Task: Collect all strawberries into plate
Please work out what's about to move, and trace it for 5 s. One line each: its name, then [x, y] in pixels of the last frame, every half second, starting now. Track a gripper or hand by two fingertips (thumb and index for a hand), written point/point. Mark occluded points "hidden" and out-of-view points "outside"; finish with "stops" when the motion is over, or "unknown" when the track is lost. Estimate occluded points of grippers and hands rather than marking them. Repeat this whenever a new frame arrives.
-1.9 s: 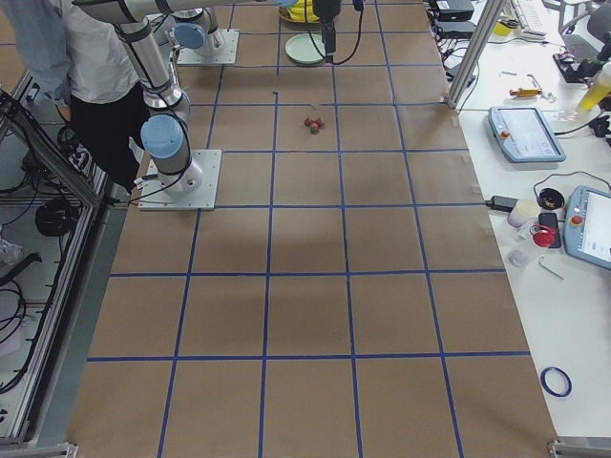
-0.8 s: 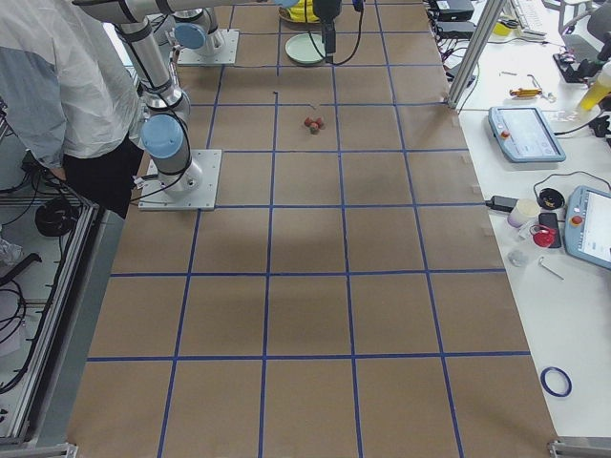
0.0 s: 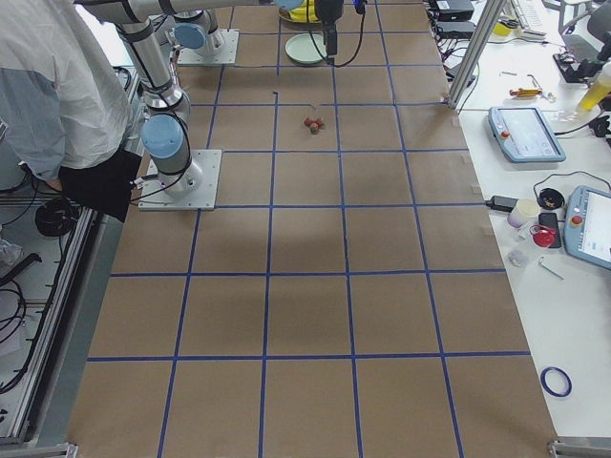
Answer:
human hand on the right: [60, 185]/[60, 191] [64, 161]/[64, 167] [70, 136]/[69, 142] [77, 114]/[75, 120] [81, 111]/[79, 117] [74, 134]/[73, 139] [67, 156]/[66, 162] [64, 165]/[63, 171] [60, 174]/[59, 179] [67, 147]/[66, 152] [74, 120]/[72, 126]
robot's right gripper: [327, 46]/[330, 64] [328, 56]/[331, 75] [326, 91]/[328, 109] [326, 110]/[318, 127] [327, 120]/[307, 129] [327, 126]/[305, 127] [324, 132]/[302, 129] [322, 131]/[303, 129] [320, 130]/[304, 128] [324, 126]/[316, 126] [322, 98]/[314, 98]

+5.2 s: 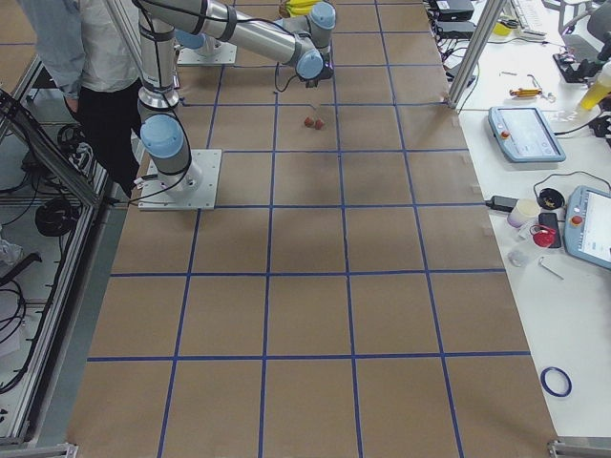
red strawberry: [308, 122] [308, 122] [308, 122] [308, 122] [308, 122] [308, 122] [311, 117] [317, 105] [321, 96] [321, 96] hidden
human hand on the right: [77, 107]/[75, 113] [79, 107]/[77, 113] [78, 104]/[76, 110] [77, 106]/[75, 113] [77, 111]/[76, 118] [80, 124]/[80, 130] [88, 122]/[88, 128] [100, 105]/[101, 111] [107, 86]/[109, 93] [100, 69]/[103, 75] [97, 74]/[100, 81]
robot's right gripper: [312, 83]/[304, 84] [307, 82]/[300, 83] [315, 88]/[297, 92] [320, 103]/[304, 111] [311, 115]/[300, 126] [308, 120]/[301, 128] [312, 116]/[308, 119] [320, 95]/[316, 99] [321, 94]/[316, 98] [327, 87]/[314, 99] [329, 111]/[316, 122]

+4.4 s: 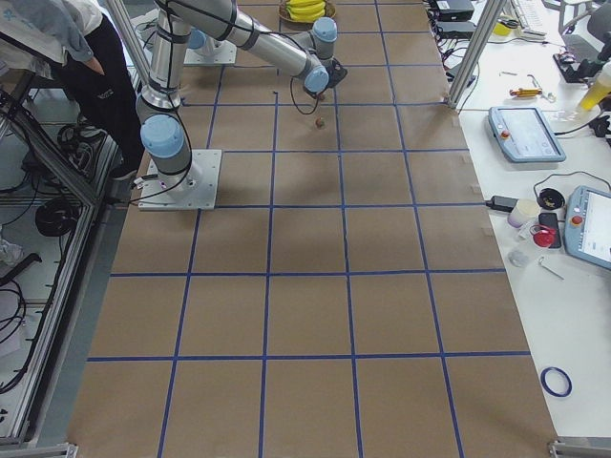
human hand on the right: [100, 68]/[103, 74] [98, 73]/[100, 80] [95, 78]/[97, 85] [96, 110]/[97, 117] [97, 149]/[98, 156] [94, 147]/[96, 153] [90, 139]/[94, 144] [85, 141]/[90, 146] [79, 159]/[84, 165] [77, 162]/[82, 168] [75, 170]/[79, 175]
robot's right gripper: [326, 86]/[314, 98] [329, 107]/[317, 119] [323, 119]/[311, 129] [322, 121]/[313, 128] [324, 118]/[319, 122] [330, 80]/[325, 85] [321, 72]/[317, 77] [323, 74]/[317, 82] [327, 66]/[320, 83] [329, 95]/[323, 113] [334, 101]/[329, 119]

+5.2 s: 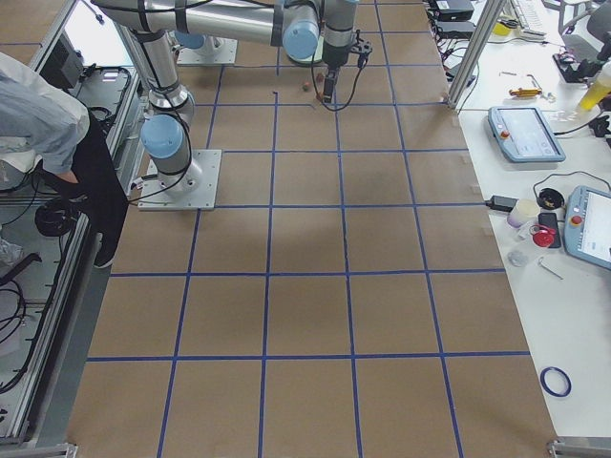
human hand on the right: [74, 177]/[77, 183] [74, 204]/[76, 211] [72, 182]/[73, 189] [70, 155]/[70, 161] [65, 150]/[65, 157] [57, 179]/[57, 185] [49, 208]/[49, 214] [49, 200]/[49, 206] [49, 189]/[49, 195] [51, 177]/[51, 183] [56, 159]/[56, 165]
robot's left gripper: outside outside outside outside outside [321, 5]/[322, 17] [318, 42]/[320, 53] [320, 65]/[321, 75] [319, 74]/[320, 83] [320, 77]/[321, 81] [319, 59]/[319, 63]
robot's right gripper: [333, 84]/[327, 102] [324, 77]/[319, 94] [331, 78]/[330, 97] [338, 70]/[338, 89] [335, 67]/[335, 86] [335, 64]/[335, 83] stops

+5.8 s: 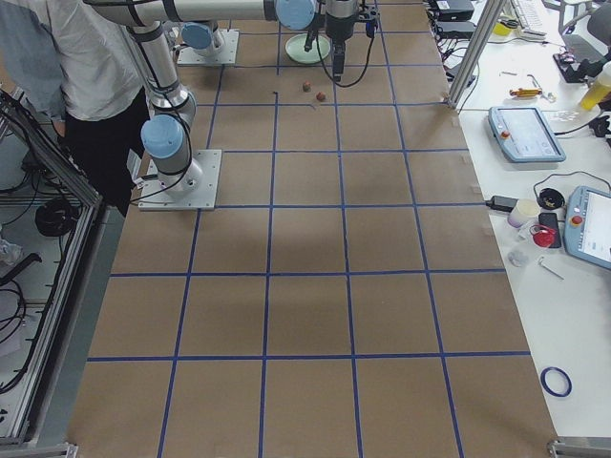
red strawberry: [306, 87] [306, 87] [306, 87] [306, 87] [306, 87] hidden hidden hidden hidden hidden [309, 52]
human hand on the right: [65, 131]/[64, 137] [54, 167]/[54, 174] [44, 202]/[44, 209] [42, 217]/[43, 223] [40, 213]/[41, 218] [43, 198]/[44, 203] [52, 174]/[52, 180] [64, 149]/[63, 155] [70, 137]/[70, 144] [63, 160]/[62, 166] [57, 182]/[56, 189]
robot's left gripper: [308, 45]/[305, 54] [313, 54]/[313, 68] [305, 71]/[308, 84] [305, 78]/[307, 89] [304, 81]/[306, 91] [306, 80]/[307, 86] [312, 54]/[312, 60] [307, 44]/[306, 50] [310, 37]/[309, 50] [316, 47]/[319, 61] [321, 71]/[328, 84]

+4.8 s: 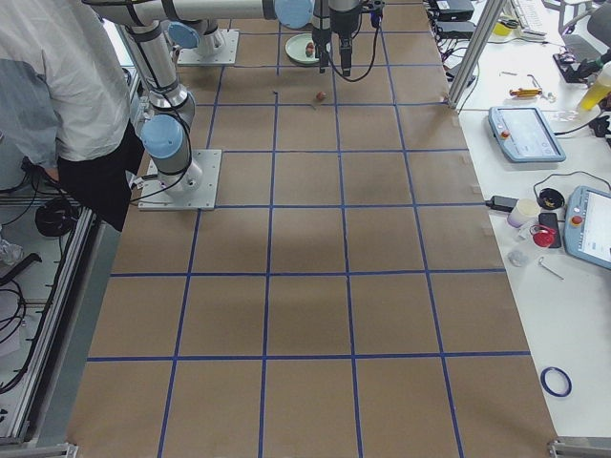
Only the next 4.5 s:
red strawberry: [321, 96] [321, 96] [321, 96] hidden hidden hidden hidden [302, 56] stops
human hand on the right: [58, 175]/[57, 181] [55, 196]/[55, 203] [52, 216]/[52, 222] [51, 204]/[51, 211] [50, 192]/[50, 198] [53, 170]/[53, 177] [56, 149]/[56, 156] [56, 148]/[56, 155] [51, 182]/[52, 188] [46, 215]/[48, 221]
robot's left gripper: [318, 63]/[323, 77] [325, 83]/[332, 95] [318, 93]/[322, 104] [323, 90]/[325, 95] [319, 56]/[319, 62] [307, 43]/[306, 54] [324, 25]/[325, 39] outside/[336, 9] outside outside
robot's right gripper: [347, 56]/[347, 76] [347, 56]/[347, 76] [347, 56]/[347, 76] [347, 56]/[347, 76] [347, 56]/[347, 76] [347, 56]/[347, 76] [347, 55]/[347, 75] [346, 54]/[347, 74] [340, 52]/[343, 70] [333, 52]/[337, 69]

